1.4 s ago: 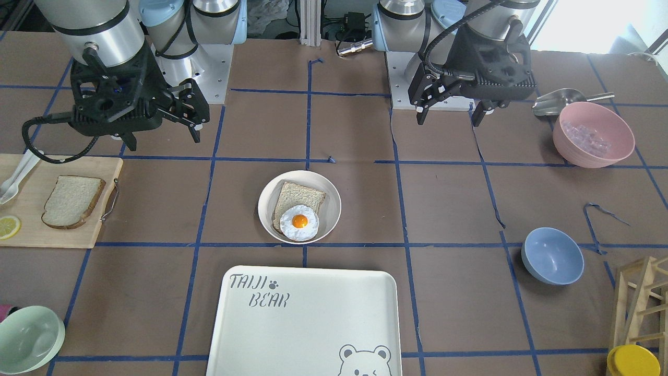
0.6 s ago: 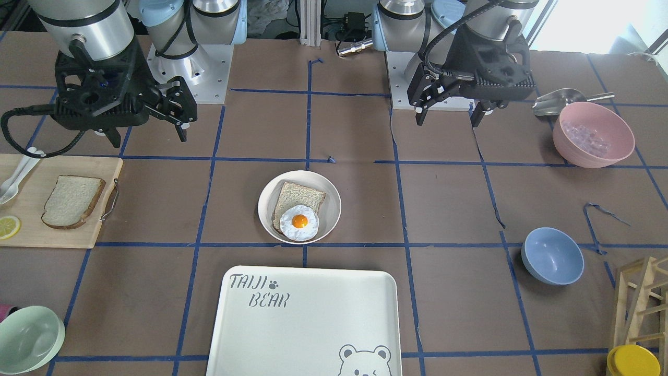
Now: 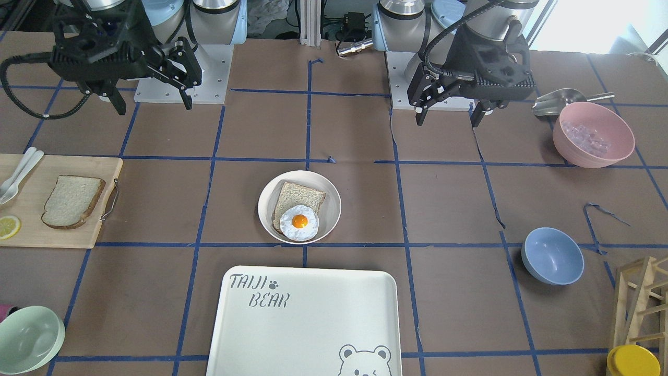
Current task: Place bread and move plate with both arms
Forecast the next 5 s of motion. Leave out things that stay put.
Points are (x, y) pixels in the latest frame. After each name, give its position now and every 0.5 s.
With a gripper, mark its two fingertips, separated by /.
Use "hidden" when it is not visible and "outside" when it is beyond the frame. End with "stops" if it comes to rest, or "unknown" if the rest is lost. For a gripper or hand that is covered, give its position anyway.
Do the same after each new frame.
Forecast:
robot's right gripper: (187, 107)/(127, 111) (191, 82)/(134, 84) (176, 85)/(116, 84) (172, 94)/(109, 94) (175, 113)/(113, 115) (163, 135)/(103, 135) (95, 155)/(43, 145) (85, 177)/(44, 167) (84, 196)/(47, 188) (75, 205)/(36, 200) (68, 205)/(31, 206)

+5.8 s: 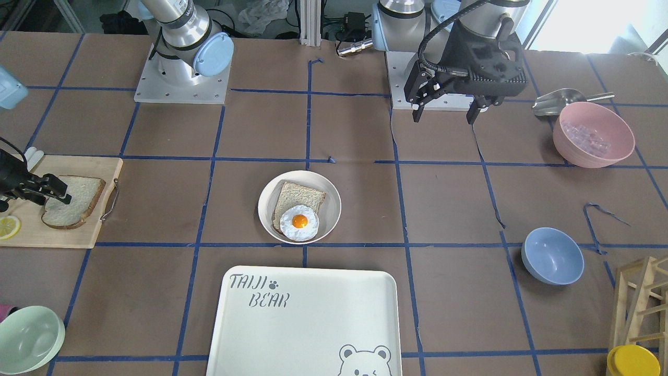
plain bread slice: (73, 202) (72, 202) (72, 202) (72, 202) (73, 204) (77, 209) (142, 212) (226, 215) (310, 217) (307, 214) (303, 211)
robot's right gripper: (70, 201)/(45, 202) (64, 202)/(53, 203) (60, 202)/(57, 203) (57, 202)/(53, 202) (53, 200)/(50, 200) (50, 202)/(47, 202) (156, 217)/(152, 218) (282, 208)/(279, 208) (294, 208)/(291, 209) (290, 207)/(286, 207) (288, 204)/(285, 205)

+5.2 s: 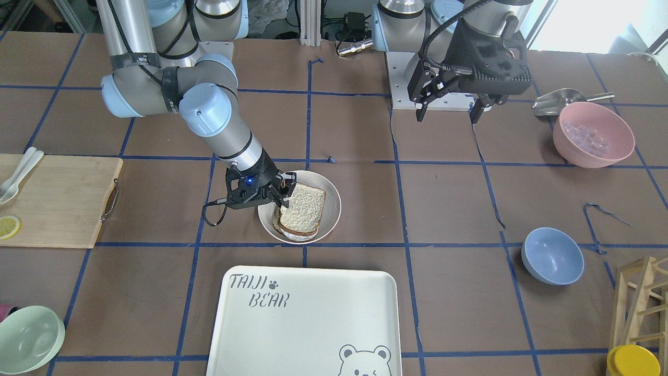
robot's left gripper: (470, 119)/(421, 118) (470, 119)/(421, 118) (470, 120)/(421, 119) (470, 120)/(421, 118) (470, 120)/(421, 118) (470, 119)/(421, 118) (469, 119)/(421, 118) (470, 119)/(421, 118) (469, 119)/(420, 118) (452, 134)/(408, 138) (412, 167)/(375, 174)
robot's right gripper: (287, 203)/(284, 203) (286, 203)/(281, 203) (290, 201)/(260, 206) (226, 173)/(172, 180) (192, 128)/(131, 133) (197, 121)/(137, 122) (181, 124)/(119, 125) (184, 123)/(123, 124) stops

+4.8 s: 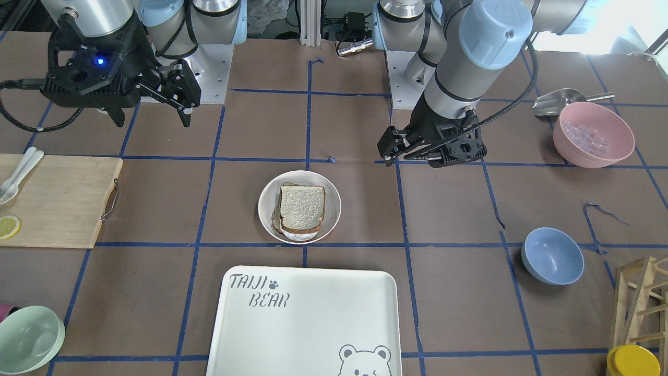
plain bread slice: (302, 209) (302, 209) (303, 209) (306, 208) (310, 208) (314, 225) (320, 244) (325, 264) (323, 286) (320, 309) (319, 317)
white round plate: (300, 207) (300, 207) (300, 207) (302, 206) (304, 206) (309, 223) (313, 243) (318, 263) (316, 285) (313, 309) (312, 317)
egg-topped bread slice: (299, 206) (299, 206) (299, 206) (301, 206) (302, 206) (306, 224) (310, 244) (313, 265) (313, 287) (312, 310) (311, 319)
fried egg: (300, 222) (300, 222) (300, 222) (302, 222) (304, 221) (310, 240) (315, 262) (321, 283) (320, 307) (318, 331) (317, 341)
robot's left gripper: (429, 154)/(389, 162) (390, 183)/(357, 190) (366, 194)/(336, 198) (355, 197)/(334, 200) (345, 203)/(341, 203) (346, 206)/(344, 206) (351, 208)/(350, 208) (362, 240)/(361, 240) (363, 284)/(362, 285) (358, 295)/(357, 296) (360, 293)/(348, 297)

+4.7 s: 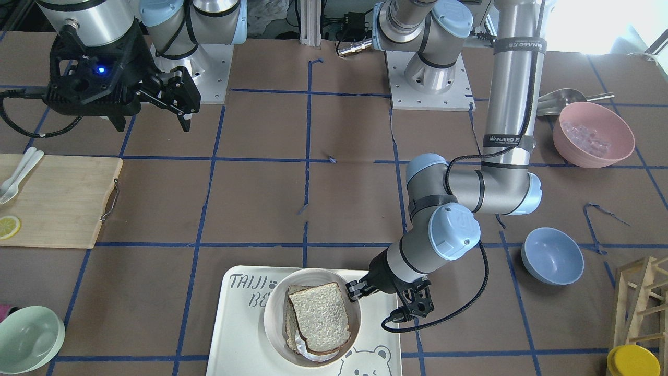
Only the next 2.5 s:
robot's left gripper: (355, 295)/(354, 296) (364, 286)/(344, 293) (377, 226)/(340, 235) (396, 140)/(357, 148) (434, 117)/(390, 122) (460, 137)/(410, 138)

